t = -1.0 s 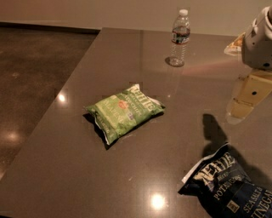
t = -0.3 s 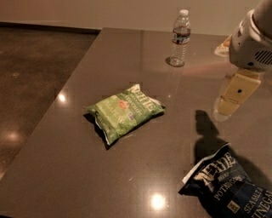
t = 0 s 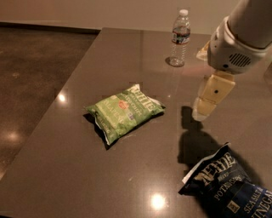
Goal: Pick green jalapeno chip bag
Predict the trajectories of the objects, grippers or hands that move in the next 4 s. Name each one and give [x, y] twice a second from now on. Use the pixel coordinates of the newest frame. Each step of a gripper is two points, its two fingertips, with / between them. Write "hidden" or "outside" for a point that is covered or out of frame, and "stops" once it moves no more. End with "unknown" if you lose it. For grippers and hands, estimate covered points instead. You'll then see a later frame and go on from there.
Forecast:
green jalapeno chip bag: [124, 113] [124, 113] [124, 113] [124, 114] [124, 111] [124, 108] [124, 96] [123, 81] [122, 65]
robot gripper: [198, 118]/[198, 56] [169, 125]/[170, 66] [142, 132]/[146, 79] [135, 134]/[137, 88] [132, 128]/[133, 95] [133, 118]/[133, 101] [133, 103]/[132, 92] [133, 86]/[132, 76] [133, 68]/[132, 60]

